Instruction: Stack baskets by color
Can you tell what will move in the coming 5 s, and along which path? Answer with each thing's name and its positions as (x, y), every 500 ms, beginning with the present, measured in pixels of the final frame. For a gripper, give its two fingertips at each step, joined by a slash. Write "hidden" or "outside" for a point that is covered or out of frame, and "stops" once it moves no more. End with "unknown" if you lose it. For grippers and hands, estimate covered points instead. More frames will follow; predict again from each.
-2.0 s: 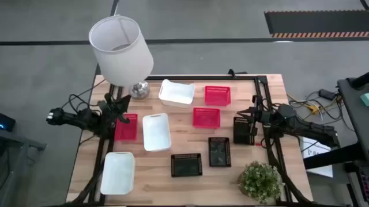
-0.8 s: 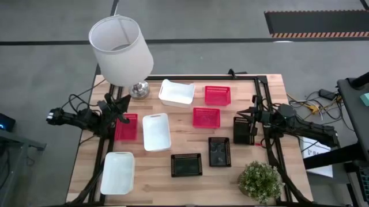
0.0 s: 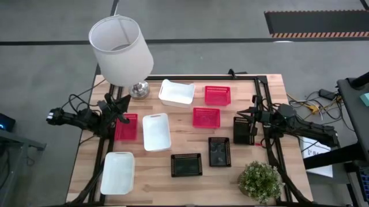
robot's left gripper: (132, 97)/(132, 97) (132, 97)/(132, 97) (132, 97)/(132, 97) (132, 97)/(132, 97) (132, 97)/(132, 97) (131, 96)/(131, 96) (134, 97)/(134, 97) (144, 100)/(144, 100) (165, 111)/(165, 111) (171, 133)/(171, 133) (145, 143)/(145, 143)
robot's right gripper: (237, 113)/(237, 113) (237, 113)/(237, 113) (237, 113)/(237, 113) (237, 113)/(237, 113) (237, 113)/(237, 113) (237, 113)/(237, 113) (247, 100)/(247, 100) (248, 96)/(248, 96) (250, 95)/(250, 95) stops

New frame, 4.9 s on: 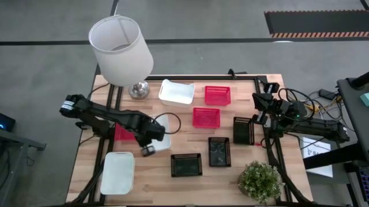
white plastic basket: (157, 132) (157, 132) (157, 132) (157, 132) (158, 131) (159, 130) (166, 127) (179, 112) (179, 96) (177, 87) (176, 84)
robot's left gripper: (147, 143)/(147, 143) (141, 142)/(141, 142) (141, 138)/(139, 140) (145, 137)/(138, 140) (148, 135)/(141, 138) (152, 136)/(147, 139) (155, 136)/(155, 136) (175, 124)/(175, 124) (188, 108)/(188, 108) (176, 98)/(176, 98) (178, 96)/(178, 96)

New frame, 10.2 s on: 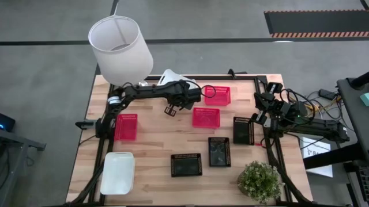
robot's left gripper: (176, 98)/(176, 98) (177, 98)/(177, 99) (177, 98)/(176, 102) (189, 125)/(188, 129) (183, 119)/(183, 123) (173, 118)/(172, 122) (168, 117)/(168, 121) (162, 116)/(162, 120) stops
robot's right gripper: (253, 94)/(253, 93) (253, 94)/(253, 93) (253, 94)/(253, 94) (249, 94)/(249, 94) (233, 96)/(233, 96) (210, 111)/(210, 111) (200, 126)/(200, 126) (206, 128)/(206, 128) (211, 125)/(214, 122) (213, 117)/(218, 114) (209, 117)/(212, 116)

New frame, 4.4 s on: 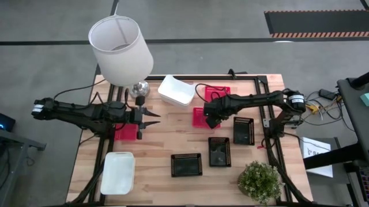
red perforated basket: (206, 118) (206, 120) (205, 122) (206, 108) (216, 89) (219, 89) (218, 91) (217, 94) stops
robot's left gripper: (160, 116)/(160, 120) (161, 116)/(160, 120) (161, 116)/(161, 120) (161, 117)/(161, 120) (161, 117)/(161, 120) (161, 117)/(161, 120) (161, 116)/(161, 120) (161, 116)/(161, 120) (162, 116)/(161, 120) (169, 122)/(169, 126) (178, 129)/(179, 133)
robot's right gripper: (213, 119)/(218, 115) (210, 118)/(213, 115) (208, 115)/(208, 115) (211, 97)/(211, 97) (224, 81)/(224, 81) (226, 82)/(226, 82) (225, 84)/(226, 84) (223, 85)/(226, 85) (221, 87)/(221, 87) (207, 107)/(207, 107) (204, 123)/(204, 123)

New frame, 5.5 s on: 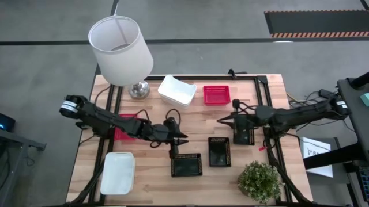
robot's left gripper: (188, 138)/(189, 141) (190, 159)/(191, 163) (183, 174)/(183, 178) (185, 168)/(185, 172) (181, 168)/(181, 172) (176, 152)/(176, 156) (162, 140)/(163, 144) (158, 136)/(159, 140) stops
robot's right gripper: (219, 119)/(219, 119) (221, 127)/(221, 127) (219, 135)/(219, 135) (219, 133)/(219, 133) (210, 132)/(209, 131) (199, 144)/(198, 138) (188, 160)/(188, 154) (179, 161)/(179, 154) (178, 159)/(178, 153) (177, 156)/(177, 155) (179, 151)/(179, 151)

